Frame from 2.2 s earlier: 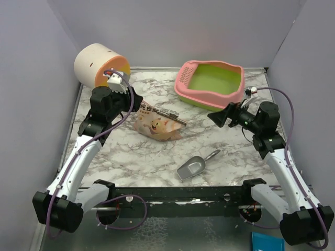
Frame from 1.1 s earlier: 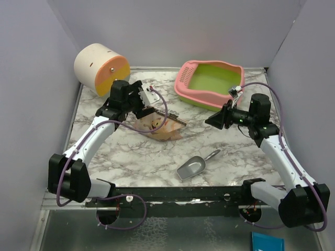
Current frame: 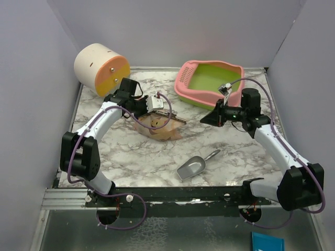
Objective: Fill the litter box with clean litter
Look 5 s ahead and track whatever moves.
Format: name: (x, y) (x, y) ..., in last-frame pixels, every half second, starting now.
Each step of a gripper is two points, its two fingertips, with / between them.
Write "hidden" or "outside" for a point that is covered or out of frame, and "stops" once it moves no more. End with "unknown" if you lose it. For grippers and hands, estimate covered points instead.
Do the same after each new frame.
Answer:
robot's left gripper: (151, 114)/(151, 114) (153, 112)/(153, 112) (156, 109)/(157, 109) stops
robot's right gripper: (201, 120)/(201, 120) (190, 113)/(192, 109) (182, 114)/(184, 110) (175, 118)/(177, 113) (173, 119)/(175, 115) (176, 119)/(178, 114) (176, 120)/(178, 115) (175, 119)/(178, 114) (176, 116)/(177, 116) (176, 118)/(180, 111) (176, 116)/(180, 109)

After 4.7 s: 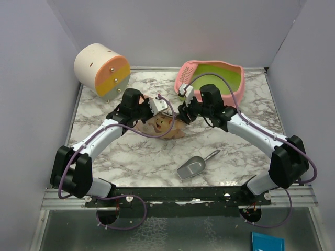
long thin bag clip: (174, 116) (174, 116) (174, 116) (185, 118) (199, 120) (212, 124) (222, 133) (232, 141) (235, 142) stops
robot's left gripper: (156, 111)/(156, 111) (156, 112)/(156, 112) (156, 112)/(156, 112) (157, 112)/(157, 112) (157, 112)/(157, 112) (157, 108)/(158, 109) (148, 85)/(159, 96) (133, 85)/(142, 86) (140, 92)/(146, 90) (151, 86)/(154, 86) (149, 81)/(155, 82)
robot's right gripper: (176, 116)/(180, 109) (176, 116)/(180, 109) (175, 120)/(178, 114) (175, 118)/(177, 115) (187, 110)/(189, 108) (213, 131)/(217, 131) (237, 137)/(240, 139) (234, 136)/(243, 144) (225, 122)/(231, 125) (215, 117)/(220, 117) (215, 114)/(220, 113)

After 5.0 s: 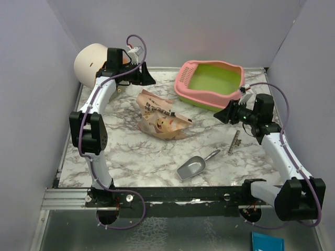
tan cat litter bag: (162, 117) (162, 118) (162, 118) (162, 119) (163, 117) (164, 117) (162, 117) (161, 116) (161, 112) (162, 108) (163, 109)
robot's left gripper: (149, 81)/(155, 82) (147, 89)/(153, 91) (144, 92)/(150, 94) (150, 95)/(150, 95) (149, 88)/(149, 89) (146, 92)/(146, 92) (140, 93)/(140, 93) (139, 91)/(139, 92) (142, 80)/(143, 80) (144, 77)/(144, 77) (141, 83)/(141, 83)
robot's right gripper: (215, 114)/(220, 113) (215, 115)/(220, 114) (215, 115)/(220, 114) (215, 116)/(219, 115) (210, 111)/(213, 110) (195, 107)/(198, 105) (181, 111)/(184, 108) (176, 107)/(178, 102) (173, 108)/(175, 104) (168, 109)/(168, 109) (173, 96)/(174, 96)

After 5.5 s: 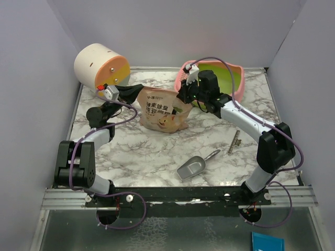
grey metal scoop: (195, 165) (195, 165) (195, 165) (195, 165) (195, 165) (195, 164) (190, 152) (182, 142) (172, 132) stops
robot's left gripper: (141, 83)/(141, 84) (119, 71)/(130, 78) (170, 113)/(174, 115) (174, 149)/(180, 154) (180, 154)/(185, 159) (182, 160)/(187, 165) (181, 159)/(181, 159) (162, 128)/(162, 129) (155, 128)/(156, 129) stops
robot's right gripper: (177, 94)/(177, 93) (181, 84)/(189, 81) (203, 116)/(211, 114) (206, 125)/(215, 124) (208, 127)/(216, 126) (209, 127)/(217, 126) (203, 124)/(212, 123) (188, 104)/(195, 99) (181, 109)/(186, 104) (180, 112)/(183, 107) (181, 116)/(182, 113)

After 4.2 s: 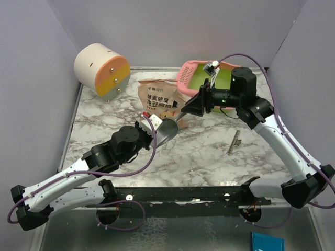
grey metal scoop: (169, 129) (169, 130) (170, 131) (175, 123) (188, 101) (200, 80) (201, 82) (199, 85) (199, 88) (198, 89) (197, 92)
robot's left gripper: (156, 128)/(156, 129) (156, 129)/(156, 129) (158, 129)/(158, 129) (152, 115)/(167, 129) (136, 57)/(155, 68) (144, 72)/(156, 84) (132, 69)/(144, 82) (133, 66)/(144, 81) (142, 68)/(149, 84) (151, 80)/(154, 88) (153, 89)/(153, 89)
robot's right gripper: (181, 109)/(185, 105) (180, 114)/(182, 110) (181, 117)/(182, 115) (184, 111)/(186, 110) (205, 75)/(207, 74) (210, 72)/(213, 72) (211, 74)/(214, 74) (210, 76)/(212, 76) (210, 78)/(213, 78) (209, 79)/(212, 79) (206, 81)/(209, 81)

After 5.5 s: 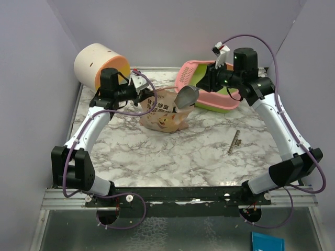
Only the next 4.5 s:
robot's left gripper: (154, 93)/(155, 93) (154, 95)/(154, 95) (154, 96)/(155, 96) (155, 94)/(155, 95) (154, 97)/(154, 97) (154, 97)/(154, 97) (155, 98)/(155, 98) (154, 98)/(155, 98) (155, 100)/(155, 100) (155, 95)/(155, 96)
robot's right gripper: (197, 84)/(200, 83) (197, 81)/(200, 80) (196, 80)/(199, 79) (192, 91)/(194, 89) (191, 81)/(194, 80) (189, 86)/(192, 84) (192, 86)/(195, 84) (191, 83)/(194, 81) (189, 87)/(191, 85) (197, 83)/(200, 81)

